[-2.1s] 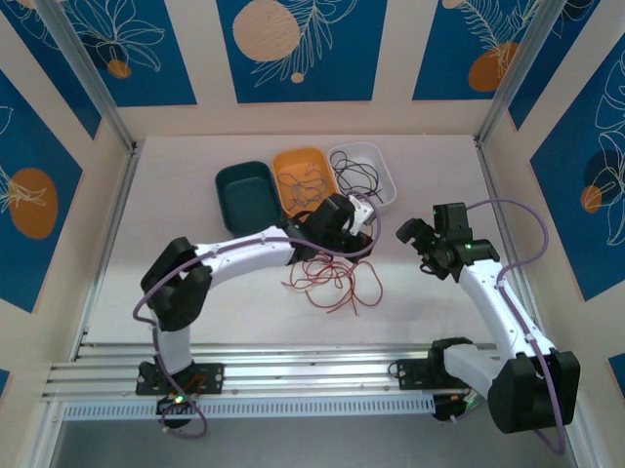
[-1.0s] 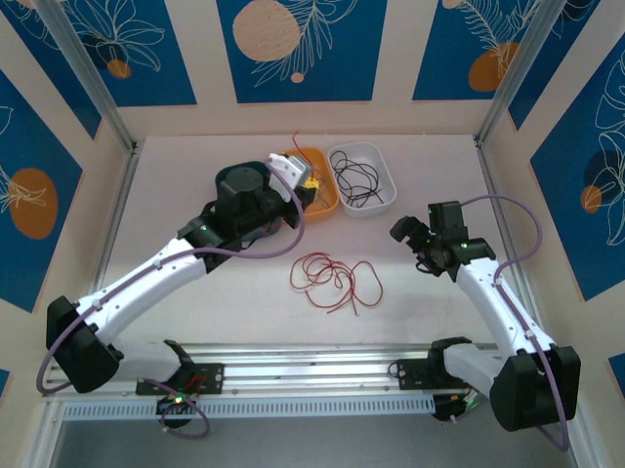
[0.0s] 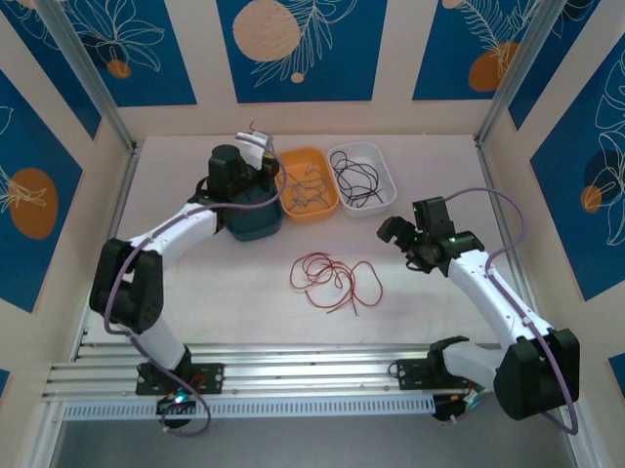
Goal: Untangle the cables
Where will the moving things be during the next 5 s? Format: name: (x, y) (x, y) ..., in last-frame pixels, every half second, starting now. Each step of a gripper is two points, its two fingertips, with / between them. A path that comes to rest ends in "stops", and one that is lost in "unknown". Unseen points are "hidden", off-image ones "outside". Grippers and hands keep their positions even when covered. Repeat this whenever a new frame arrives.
red cable: (256, 187) (253, 202) (252, 205) stops
robot's left gripper: (277, 158)/(277, 158) (268, 182)/(268, 182) (265, 192)/(265, 192) (260, 198)/(265, 196) (250, 197)/(269, 191) (240, 193)/(272, 187) (279, 240)/(311, 244) (297, 257)/(310, 258) (299, 265)/(308, 265) (304, 264)/(305, 264) (297, 254)/(297, 254)
robot's right gripper: (387, 234)/(415, 254) (385, 231)/(413, 251) (385, 231)/(414, 251) (384, 228)/(413, 248) (391, 226)/(421, 246) (392, 226)/(423, 245) (383, 236)/(415, 252) (362, 255)/(396, 267) (346, 268)/(373, 276) (345, 275)/(358, 279) (364, 272)/(367, 273)

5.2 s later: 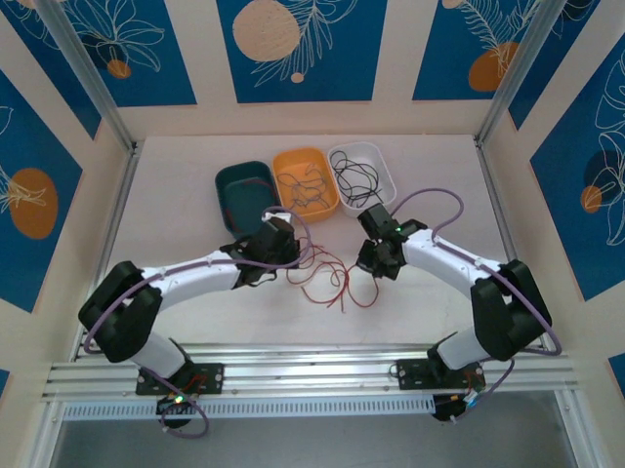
red cable: (320, 265) (319, 261) (316, 253) (311, 243) (309, 237) (313, 234) (306, 224) (270, 189) (253, 179) (251, 188) (250, 195)
robot's left gripper: (294, 250)/(294, 250) (294, 248)/(294, 248) (293, 242)/(293, 242) (277, 227)/(277, 227) (283, 217)/(283, 217) (297, 216)/(297, 216) (292, 209)/(292, 209) (240, 165)/(240, 165) (221, 151)/(221, 151) (230, 165)/(230, 165) (239, 183)/(239, 183)
robot's right gripper: (370, 269)/(372, 269) (342, 266)/(354, 269) (354, 267)/(355, 267) (358, 262)/(375, 268) (354, 237)/(382, 245) (326, 222)/(355, 224) (337, 215)/(368, 220) (367, 226)/(392, 235) (366, 228)/(396, 238) stops

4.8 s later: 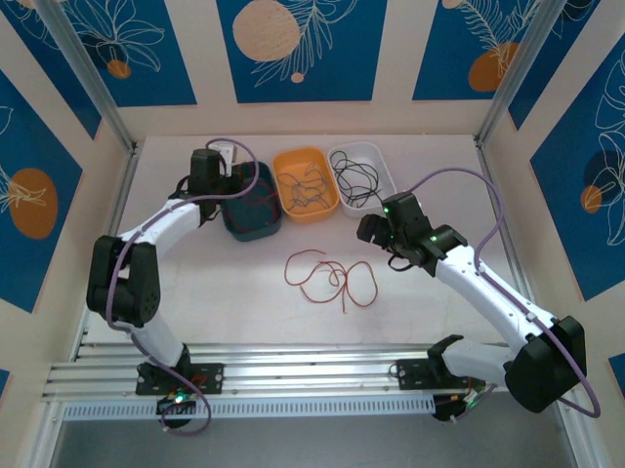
red cable: (317, 276) (317, 276) (317, 276) (317, 276) (317, 276) (317, 276) (317, 276) (317, 274) (317, 264) (317, 254) (317, 249)
red cable: (353, 284) (353, 284) (353, 284) (353, 284) (353, 284) (353, 284) (353, 284) (352, 281) (347, 269) (341, 256) (337, 252)
robot's left gripper: (236, 176)/(236, 176) (242, 190)/(242, 190) (227, 188)/(243, 187) (211, 172)/(240, 169) (232, 187)/(258, 187) (261, 210)/(293, 215) (249, 216)/(283, 218) (248, 214)/(282, 217) (250, 217)/(283, 221) (271, 215)/(300, 224) (299, 222)/(325, 233)
robot's right gripper: (368, 229)/(399, 239) (369, 229)/(399, 239) (369, 230)/(399, 241) (368, 232)/(398, 243) (369, 236)/(398, 248) (372, 256)/(397, 264) (367, 292)/(387, 298) (372, 300)/(380, 303) (381, 276)/(381, 276) (374, 245)/(375, 245) (367, 240)/(367, 240)

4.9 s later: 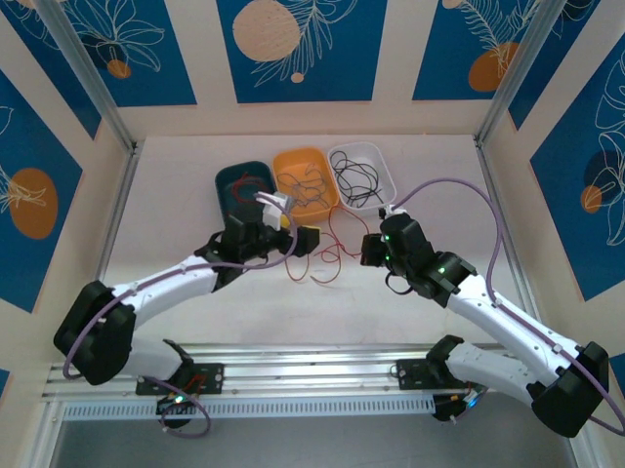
red cable: (317, 250) (316, 249) (315, 248) (312, 245) (310, 245) (308, 244) (307, 243) (305, 222) (288, 230) (255, 201) (251, 190)
red cable: (337, 252) (335, 252) (332, 251) (326, 253) (320, 261) (317, 266) (316, 266) (315, 264) (324, 262) stops
robot's left gripper: (293, 220)/(319, 230) (309, 220)/(333, 228) (323, 223)/(335, 226) (327, 215)/(328, 215) (324, 214)/(324, 214) (318, 212)/(318, 212) (316, 210)/(317, 210) (306, 205)/(306, 205) (275, 195)/(275, 195) (243, 181)/(243, 181) (227, 162)/(227, 162)
robot's right gripper: (368, 240)/(368, 240) (365, 239)/(365, 239) (362, 239)/(362, 239) (367, 239)/(384, 241) (364, 242)/(382, 246) (339, 261)/(352, 263) (332, 267)/(344, 269) (340, 270)/(341, 270) (351, 271)/(351, 271) (357, 272)/(357, 272) (359, 273)/(359, 273)

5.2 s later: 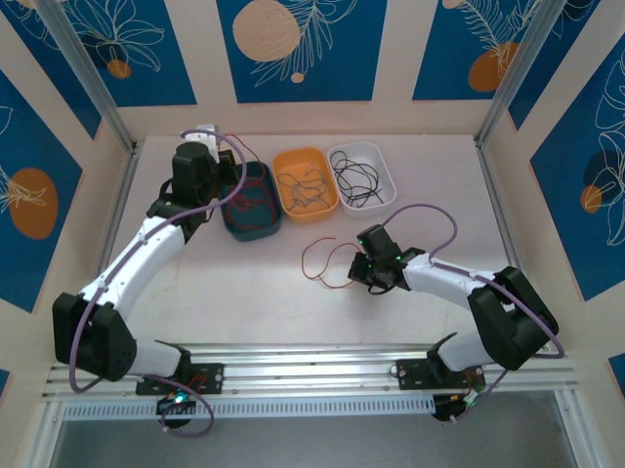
red cable: (249, 186) (248, 190) (248, 196) (247, 201) stops
red cable: (329, 263) (329, 263) (329, 263) (329, 263) (329, 263) (329, 263) (329, 258) (330, 245) (325, 237) (313, 237) (304, 228)
robot's left gripper: (226, 153)/(226, 153) (233, 160)/(233, 160) (235, 183)/(236, 182) (234, 196)/(235, 196) (236, 199)/(237, 198) (224, 196)/(243, 187) (216, 184)/(248, 173) (247, 201)/(273, 200) (295, 217)/(310, 228) (310, 228)/(315, 232) (303, 225)/(304, 225)
robot's right gripper: (358, 272)/(358, 272) (358, 272)/(358, 272) (357, 273)/(358, 273) (357, 273)/(358, 273) (357, 273)/(358, 273) (357, 273)/(358, 273) (357, 270)/(357, 270) (353, 246)/(354, 246) (342, 237)/(342, 237) (326, 238)/(326, 238) (320, 236)/(333, 233)

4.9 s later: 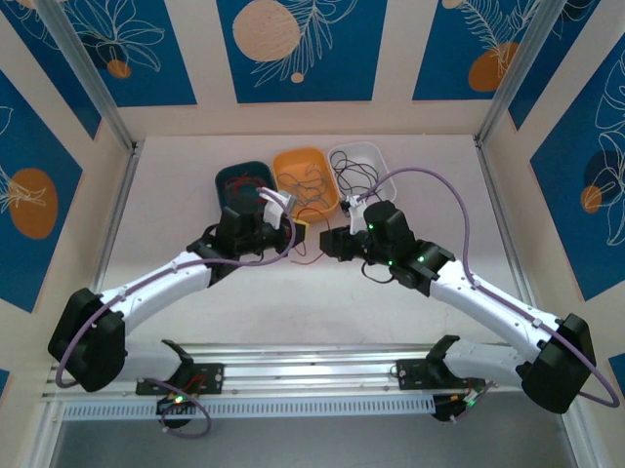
red cable: (308, 235) (288, 202) (257, 179) (248, 189) (248, 198) stops
robot's left gripper: (308, 227)/(308, 227) (281, 203)/(281, 203) (254, 177)/(254, 177) (245, 182)/(245, 182) (253, 184)/(253, 184) (254, 192)/(258, 189) (236, 181)/(257, 167) (221, 172)/(251, 158) (195, 193)/(229, 183) (168, 230)/(205, 222) (161, 237)/(197, 230)
robot's right gripper: (320, 236)/(328, 234) (330, 232)/(351, 229) (348, 233)/(374, 233) (352, 234)/(378, 235) (355, 235)/(380, 238) (358, 237)/(383, 241) (357, 237)/(383, 241) (358, 236)/(384, 241) (379, 233)/(414, 243) (407, 223)/(443, 235) (408, 219)/(444, 226)

